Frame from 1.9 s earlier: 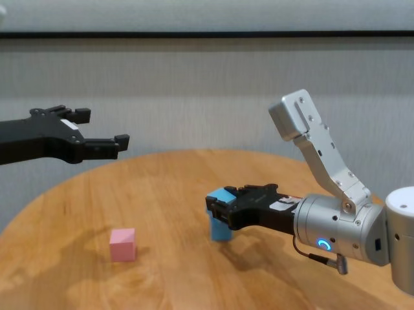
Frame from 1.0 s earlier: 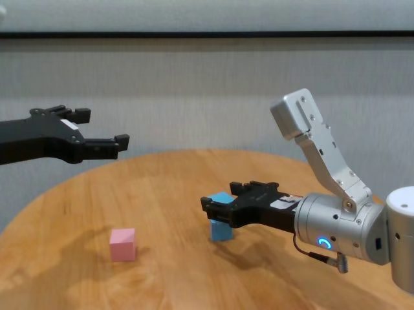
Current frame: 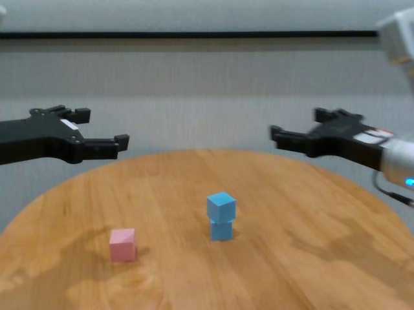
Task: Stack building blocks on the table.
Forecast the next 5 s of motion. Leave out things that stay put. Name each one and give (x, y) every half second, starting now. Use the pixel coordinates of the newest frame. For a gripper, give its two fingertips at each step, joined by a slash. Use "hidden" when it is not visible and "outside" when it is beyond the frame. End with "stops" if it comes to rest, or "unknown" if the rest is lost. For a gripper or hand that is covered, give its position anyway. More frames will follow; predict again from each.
robot's left gripper: (89, 107)/(125, 131) (87, 108)/(123, 133) (69, 119)/(104, 144) (59, 134)/(93, 160) (64, 145)/(93, 171) (65, 143)/(92, 170) (72, 150)/(102, 178) (81, 171)/(113, 197) (91, 188)/(123, 212) (101, 201)/(133, 225) (107, 211)/(140, 236)
robot's right gripper: (269, 138)/(309, 124) (294, 154)/(333, 139) stops

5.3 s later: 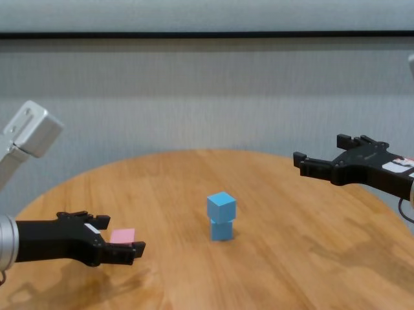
pink cube: (123, 245) (123, 245) (123, 245) (123, 245) (123, 245) (123, 245) (124, 245) (127, 236) (130, 191) (150, 162) (164, 157)
robot's left gripper: (108, 213)/(140, 237) (107, 212)/(141, 235) (110, 215)/(144, 238) (113, 217)/(148, 241) (113, 218)/(148, 241) (114, 221)/(148, 242) (121, 228)/(146, 244) (123, 220)/(143, 233) (134, 175)/(152, 189) (153, 145)/(171, 161) (165, 142)/(183, 158)

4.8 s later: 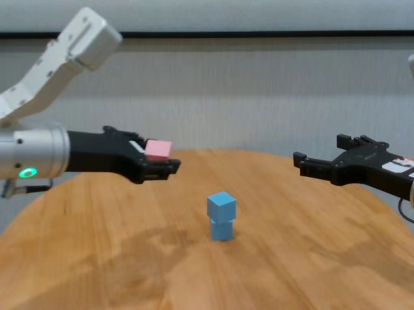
pink cube: (157, 154) (173, 160) (185, 157) (200, 162) (209, 167) (216, 172) (224, 177) (222, 182) stops
robot's left gripper: (160, 141)/(178, 158) (173, 143)/(191, 159) (184, 144)/(204, 159) (197, 150)/(218, 163) (208, 155)/(229, 167) (216, 159)/(237, 172) (219, 166)/(239, 178) (218, 168)/(238, 182) (218, 167)/(237, 180) (217, 167)/(236, 181) (215, 164)/(239, 180)

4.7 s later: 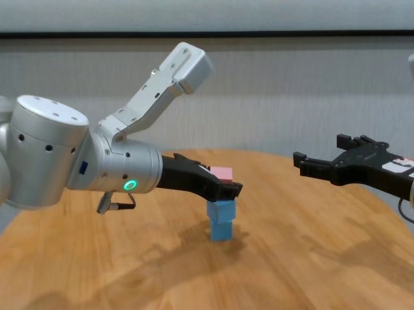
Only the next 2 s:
robot's left gripper: (216, 167)/(237, 180) (214, 160)/(242, 178) (203, 139)/(239, 160) (181, 115)/(218, 137) (174, 111)/(211, 133)

